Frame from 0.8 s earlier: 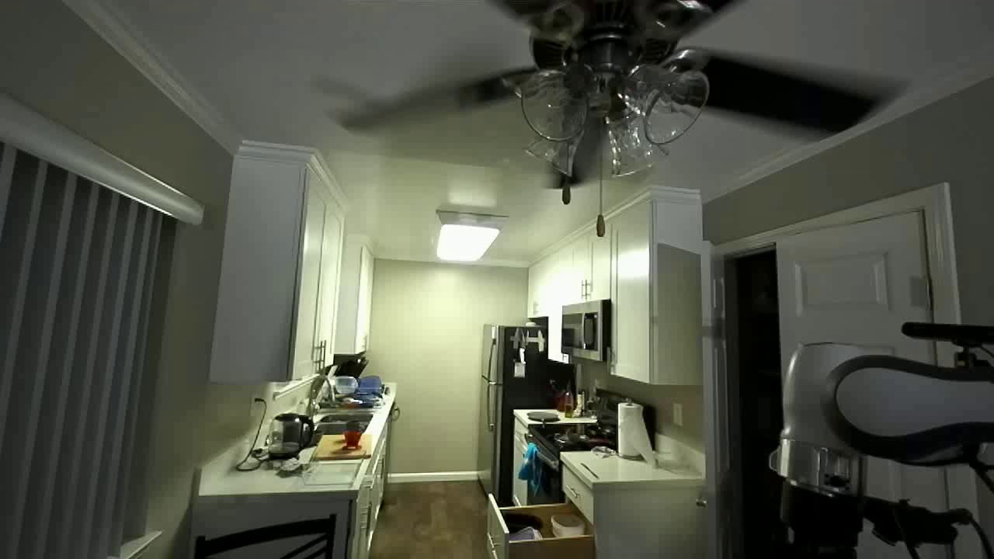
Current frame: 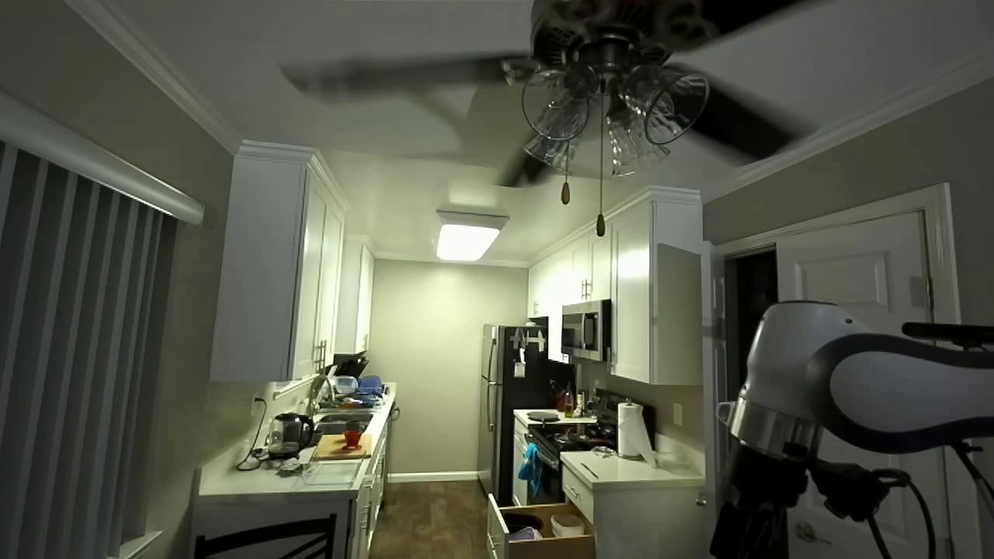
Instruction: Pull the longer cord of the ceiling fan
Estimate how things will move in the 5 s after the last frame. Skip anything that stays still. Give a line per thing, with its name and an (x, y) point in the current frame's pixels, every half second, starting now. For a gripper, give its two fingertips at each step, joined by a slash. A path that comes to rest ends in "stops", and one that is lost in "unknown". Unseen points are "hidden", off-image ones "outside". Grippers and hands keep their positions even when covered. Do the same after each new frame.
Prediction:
gripper: outside (672, 451)/(655, 481) (641, 384)/(608, 396) (636, 379)/(601, 390) (615, 332)/(576, 327) (621, 253)/(586, 242) (616, 232)/(581, 222) (612, 226)/(580, 217) (594, 223)/(579, 219) (590, 220)/(584, 218) (599, 232)/(593, 230)

